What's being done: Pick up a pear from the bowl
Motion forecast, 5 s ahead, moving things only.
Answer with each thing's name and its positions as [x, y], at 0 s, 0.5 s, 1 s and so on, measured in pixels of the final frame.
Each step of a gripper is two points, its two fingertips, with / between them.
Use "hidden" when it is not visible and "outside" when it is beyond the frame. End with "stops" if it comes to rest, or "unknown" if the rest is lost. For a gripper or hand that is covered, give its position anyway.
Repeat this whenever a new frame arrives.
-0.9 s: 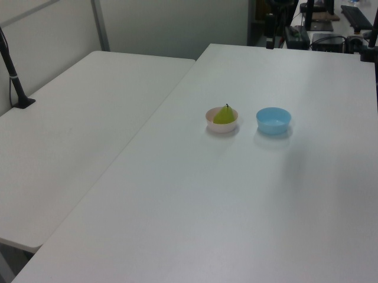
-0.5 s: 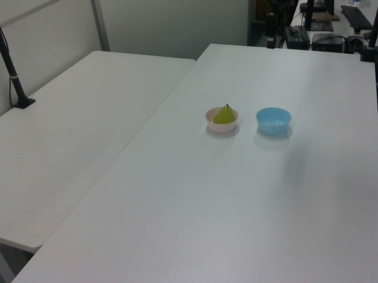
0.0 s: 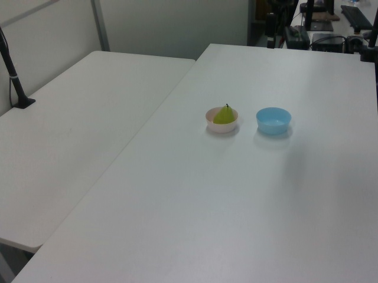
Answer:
green pear: [224, 117] [224, 117] [224, 117] [224, 117] [224, 117] [224, 117] [223, 116] [226, 102] [230, 87] [234, 80] [233, 90]
gripper: [279, 36]/[271, 48] [263, 55]/[256, 68] [243, 75]/[236, 88] [232, 96]/[225, 110] [228, 105]/[222, 117] [226, 112]/[220, 123] [224, 113]/[219, 122] [223, 100]/[218, 109] [233, 81]/[227, 89] [236, 74]/[230, 82] [234, 86]/[229, 94]

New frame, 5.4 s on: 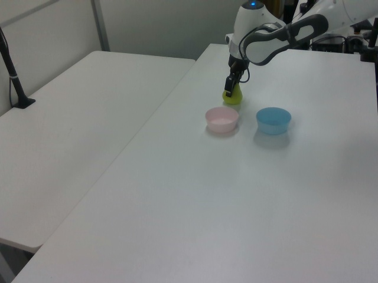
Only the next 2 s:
gripper: [235, 87]/[229, 96] [234, 75]/[225, 87] [237, 58]/[228, 70] [258, 52]/[248, 65] [280, 41]/[270, 53]

